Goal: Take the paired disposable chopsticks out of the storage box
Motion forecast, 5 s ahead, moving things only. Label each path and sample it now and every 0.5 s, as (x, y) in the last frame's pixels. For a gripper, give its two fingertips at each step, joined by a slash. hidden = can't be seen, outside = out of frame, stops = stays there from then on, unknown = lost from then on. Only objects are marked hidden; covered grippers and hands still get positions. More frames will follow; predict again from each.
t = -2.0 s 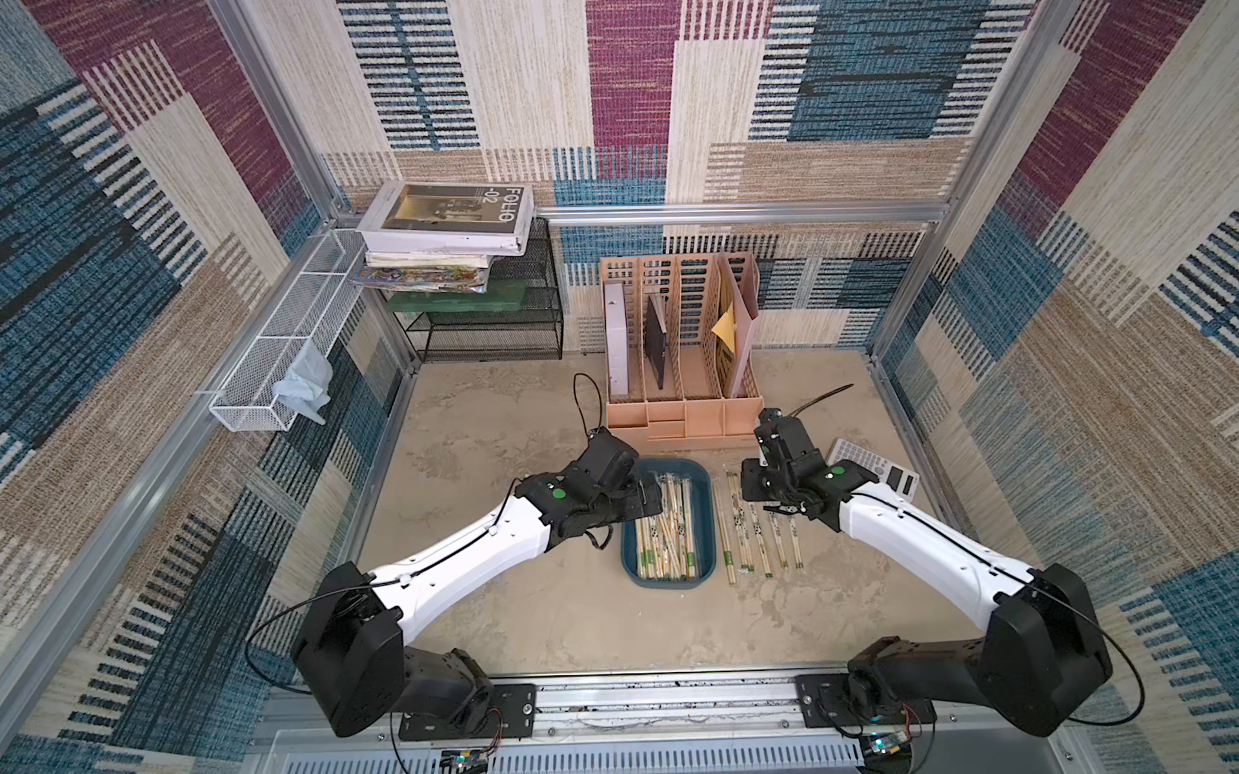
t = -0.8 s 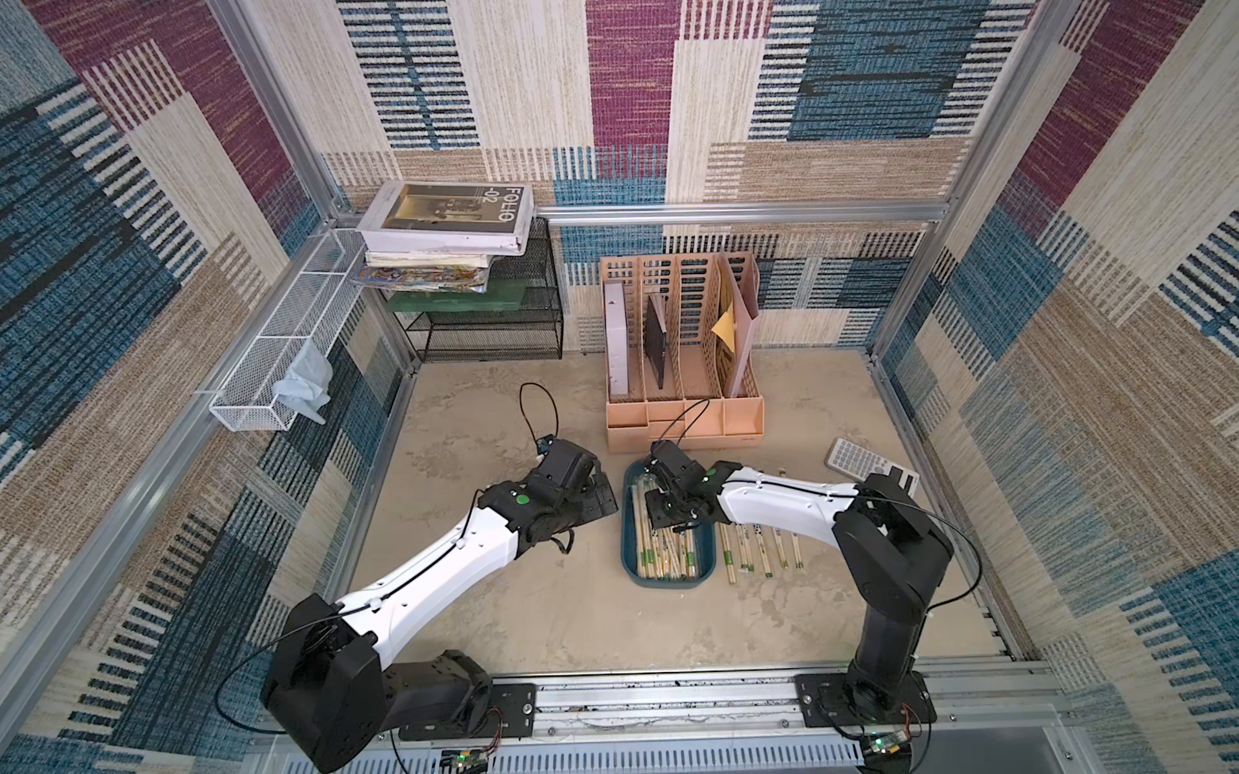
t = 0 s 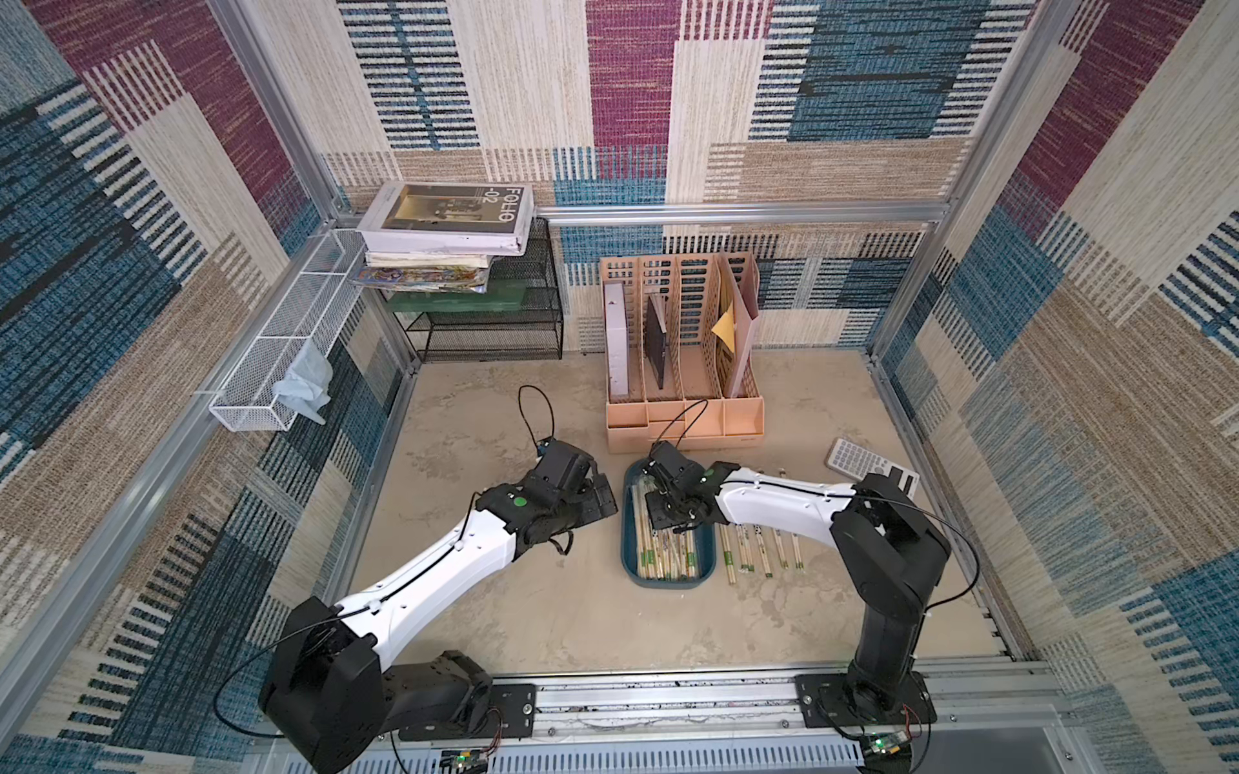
wrapped chopstick pair with green print: (660, 524) (666, 514) (675, 501) (684, 488) (687, 482) (749, 467) (801, 466) (817, 489) (802, 515) (798, 524) (798, 524)
robot's right gripper: (659, 510)/(666, 508) (658, 496)/(665, 495) (664, 472)/(670, 471) (670, 465)/(674, 465) (672, 453)/(676, 453) (729, 430)/(733, 430) (784, 459)/(789, 460) (804, 473)/(808, 474) (794, 493)/(798, 493) (781, 498)/(788, 498) (773, 477)/(789, 477)

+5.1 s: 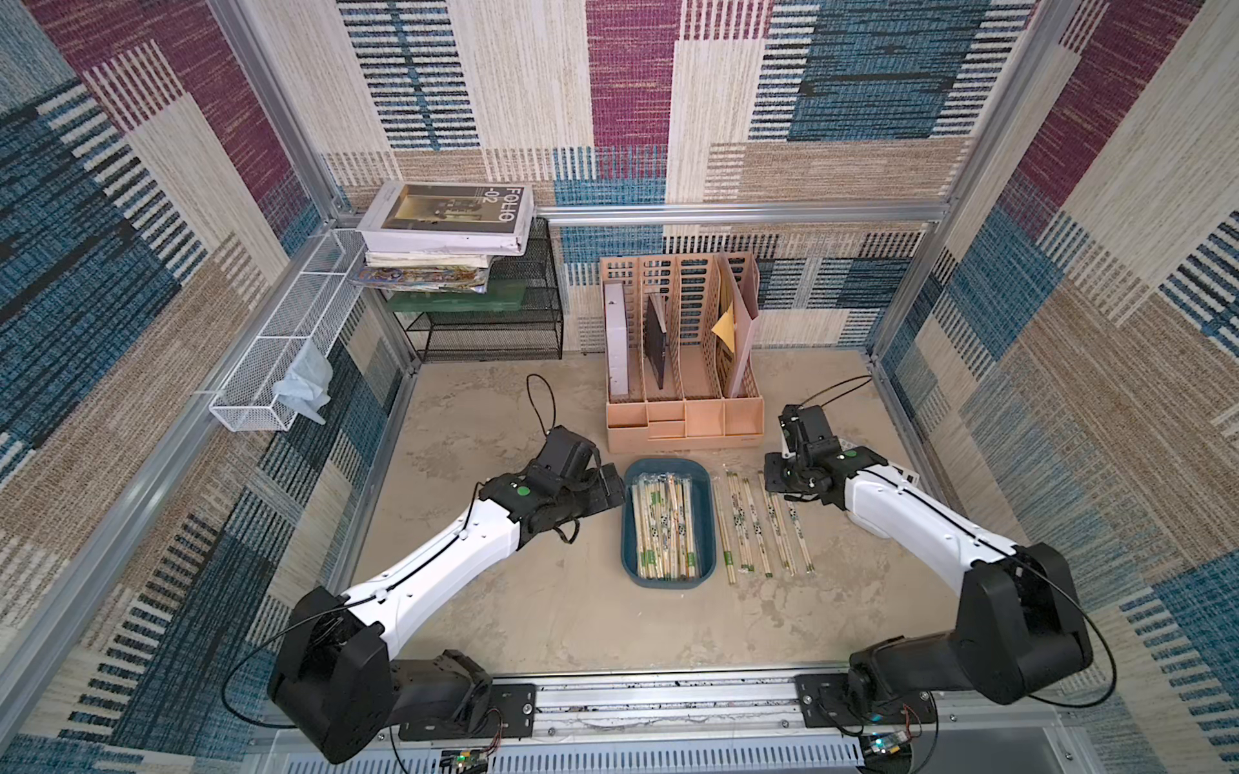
robot's left gripper: (576, 503)/(622, 486) (614, 506)/(663, 495) (640, 501)/(686, 495) (658, 509)/(683, 507) (670, 516)/(685, 515) (676, 523)/(685, 522) (680, 526)/(683, 526) (683, 512)/(685, 512) (653, 493)/(656, 493) (660, 512)/(664, 512) (647, 516)/(667, 515)
robot's right gripper: (769, 472)/(787, 473) (731, 486)/(750, 488) (736, 497)/(761, 499) (734, 504)/(760, 507) (729, 509)/(756, 512) (729, 507)/(755, 510) (729, 504)/(756, 507) (728, 501)/(755, 503) (713, 500)/(740, 501) stops

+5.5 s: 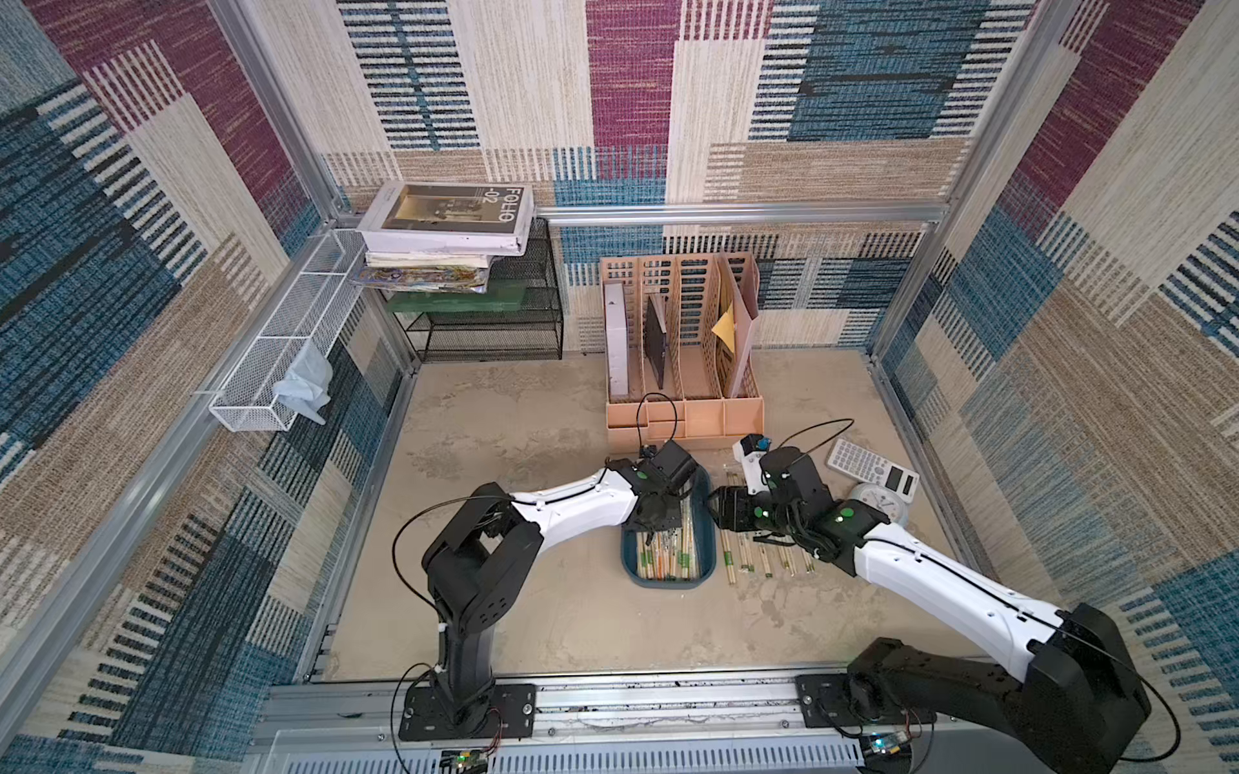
red-wrapped chopstick pair: (654, 528) (628, 533) (602, 537) (595, 543) (606, 546) stops
robot's left gripper: (658, 519)/(661, 519) (650, 490)/(653, 489) (575, 505)/(578, 505) (600, 524)/(603, 523) (596, 522)/(614, 519) (583, 502)/(618, 497) (637, 502)/(673, 501) (671, 519)/(689, 520) (672, 524)/(686, 525) stops
robot's right gripper: (702, 502)/(729, 501) (684, 513)/(711, 509) (665, 510)/(692, 504) (651, 518)/(679, 511) (650, 517)/(678, 510) (658, 512)/(687, 506) (715, 501)/(744, 502) (727, 515)/(756, 517) stops

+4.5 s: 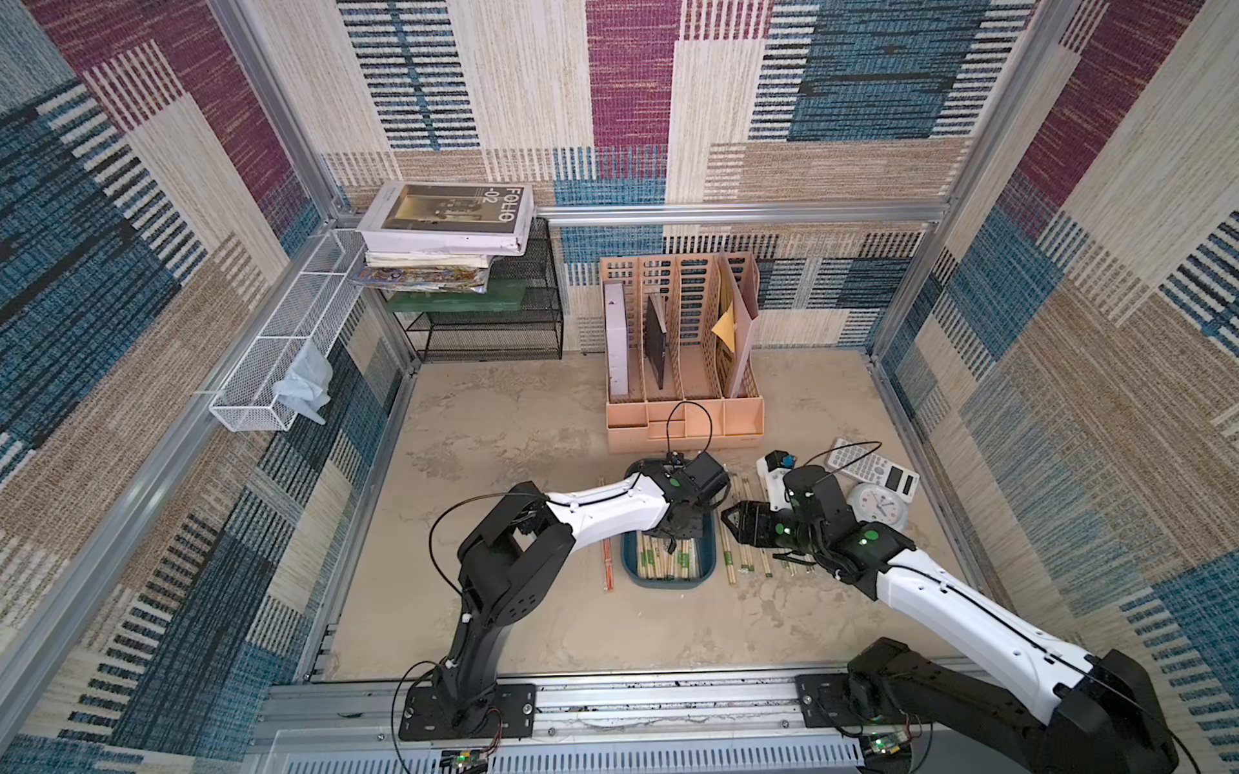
wrapped chopstick pair with green print: (674, 528) (662, 529) (628, 533) (593, 536) stops
robot's left gripper: (671, 526)/(681, 526) (674, 525)/(678, 525) (670, 506)/(673, 506) (591, 517)/(594, 516) (588, 525)/(592, 524) (579, 522)/(609, 517) (574, 508)/(612, 502) (629, 502)/(666, 500) (664, 515)/(692, 516) (675, 521)/(694, 522) (678, 524)/(692, 525)
robot's right gripper: (722, 516)/(750, 517) (721, 512)/(749, 514) (713, 511)/(741, 511) (675, 519)/(703, 513) (656, 529)/(684, 522) (658, 526)/(688, 519) (674, 513)/(703, 508) (707, 507)/(736, 506) (723, 513)/(751, 514) stops

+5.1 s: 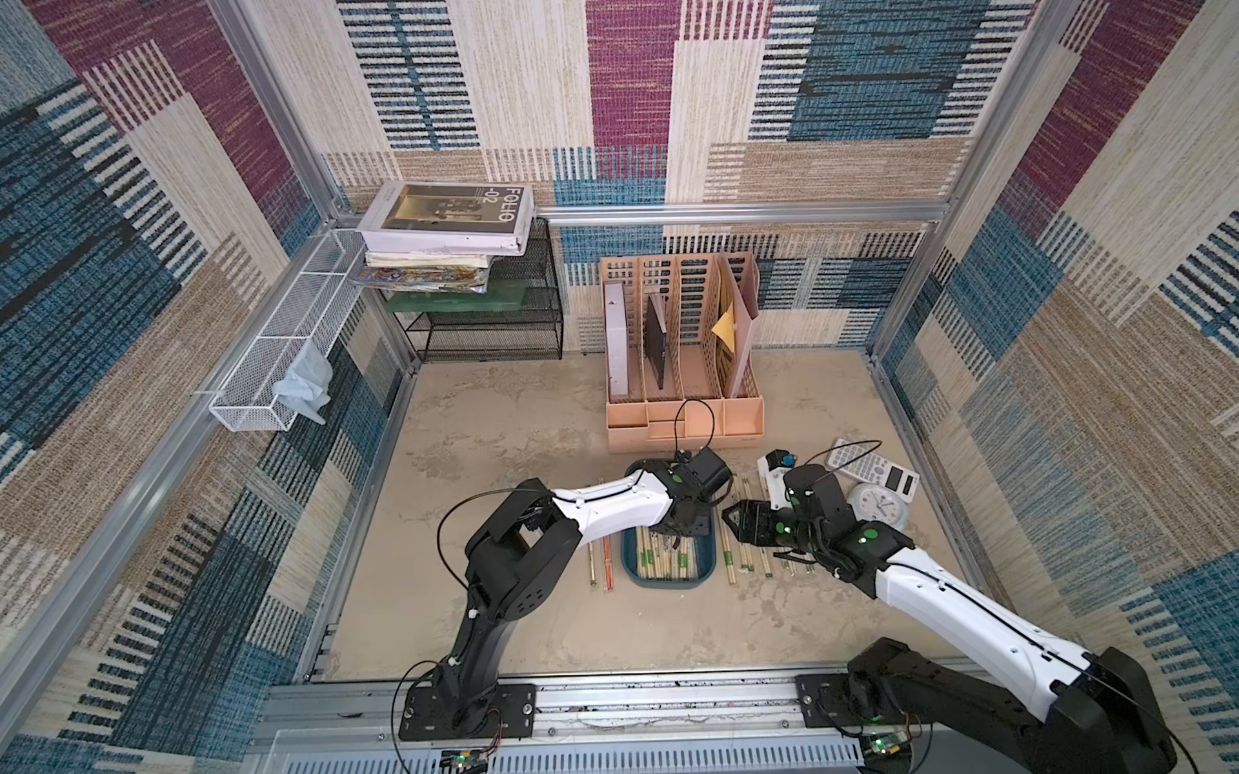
wrapped chopstick pair with green print: (679, 530) (679, 526) (670, 519) (608, 528) (575, 542) stops
robot's left gripper: (680, 525)/(691, 525) (686, 518)/(688, 518) (679, 505)/(680, 505) (611, 509)/(613, 509) (570, 528)/(572, 528) (574, 527)/(577, 527) (563, 516)/(592, 513) (597, 501)/(631, 498) (643, 511)/(671, 511) (652, 519)/(668, 519) (650, 524)/(664, 525)
robot's right gripper: (723, 514)/(752, 516) (723, 513)/(751, 515) (717, 511)/(745, 512) (673, 518)/(702, 512) (657, 523)/(686, 516) (659, 525)/(688, 518) (660, 523)/(690, 516) (683, 513)/(713, 509) (701, 520)/(730, 518) stops

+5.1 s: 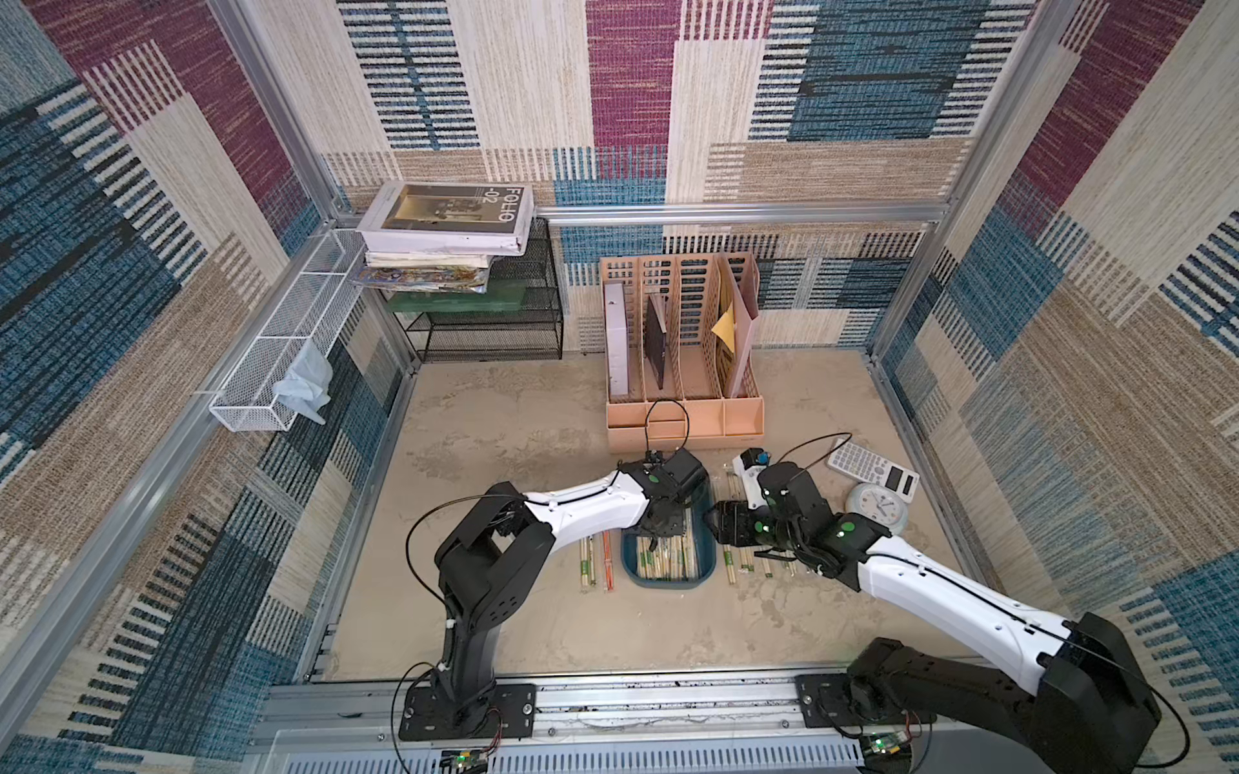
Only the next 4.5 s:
wrapped chopstick pair with green print: (654, 530) (654, 530) (653, 525) (628, 518) (580, 534) stops
robot's left gripper: (650, 524)/(663, 525) (652, 525)/(660, 525) (657, 516)/(661, 516) (643, 497)/(646, 497) (564, 522)/(566, 522) (568, 526)/(571, 526) (565, 527)/(580, 526) (562, 511)/(590, 508) (625, 512)/(653, 511) (662, 515)/(677, 514)
robot's right gripper: (703, 516)/(732, 515) (703, 515)/(733, 514) (705, 515)/(734, 514) (683, 517)/(712, 512) (647, 529)/(677, 520) (646, 529)/(676, 520) (648, 529)/(678, 520) (659, 521)/(689, 514) (687, 511)/(718, 507) (699, 518)/(729, 515)

